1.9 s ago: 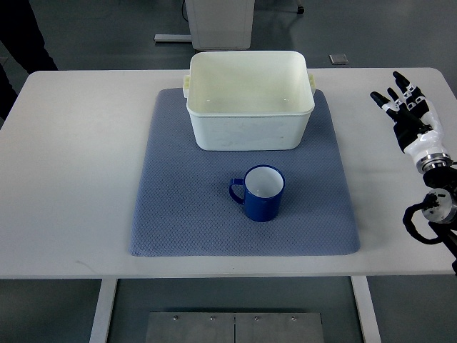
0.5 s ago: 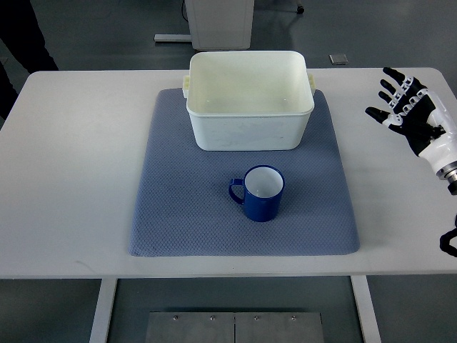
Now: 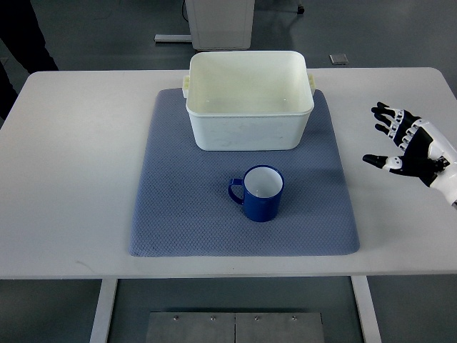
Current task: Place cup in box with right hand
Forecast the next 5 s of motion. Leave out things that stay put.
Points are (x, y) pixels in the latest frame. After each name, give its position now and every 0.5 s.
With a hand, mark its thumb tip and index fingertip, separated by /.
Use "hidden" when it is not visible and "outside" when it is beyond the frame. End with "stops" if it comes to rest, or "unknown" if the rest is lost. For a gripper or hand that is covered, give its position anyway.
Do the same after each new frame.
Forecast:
black and white robot hand: (363, 158)/(372, 109) (352, 197)/(352, 148) (332, 201)/(334, 152) (311, 205)/(315, 156) (288, 207)/(293, 157) (280, 209)/(286, 161) (270, 212)/(273, 164) (261, 212)/(264, 165) (255, 213)/(259, 167) (253, 212)/(256, 165) (251, 210)/(254, 163)

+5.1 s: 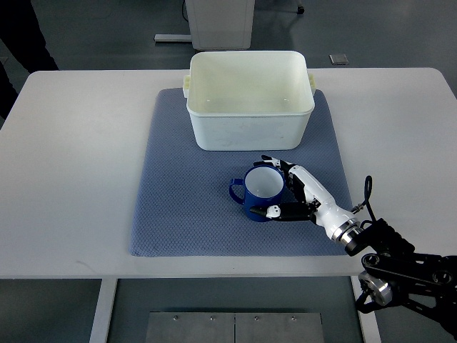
blue mug: (260, 193) (259, 194) (258, 194) (257, 195) (256, 197) (261, 192) (283, 159) (320, 104) (359, 45) (375, 28) (368, 33)
black and white robot hand: (250, 209)/(253, 164) (247, 207)/(249, 164) (245, 208)/(247, 165) (243, 208)/(245, 165) (243, 208)/(244, 165) (247, 203)/(248, 159) (267, 170)/(271, 124) (301, 115)/(311, 65) (337, 52)/(357, 0) (353, 32)/(373, 0) (347, 36)/(368, 0)

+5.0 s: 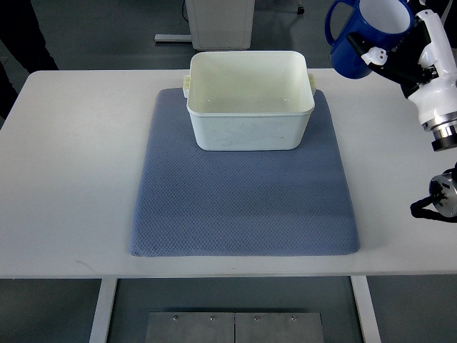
blue mug: (368, 33) (321, 45) (279, 54) (250, 60) (237, 66) (239, 70) (234, 90) (223, 118) (222, 123) stops
black and white robot hand: (348, 36)/(368, 0) (300, 46)/(318, 7) (257, 53)/(274, 12) (228, 59)/(244, 21) (216, 64)/(233, 30) (219, 68)/(236, 36) (220, 76)/(238, 41) (220, 84)/(239, 43) (217, 80)/(236, 39) (237, 56)/(259, 14) (277, 44)/(302, 7)

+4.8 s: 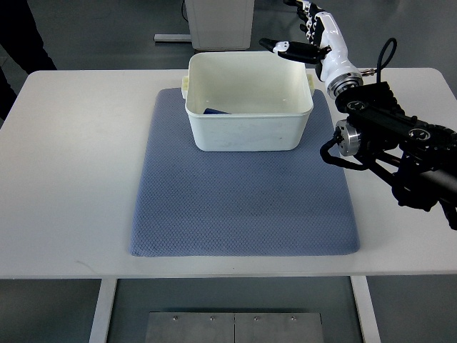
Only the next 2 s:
black and white robot hand: (259, 41)/(283, 1) (304, 48)/(330, 17) (344, 57)/(369, 35) (365, 73)/(388, 59) (369, 87)/(391, 75)

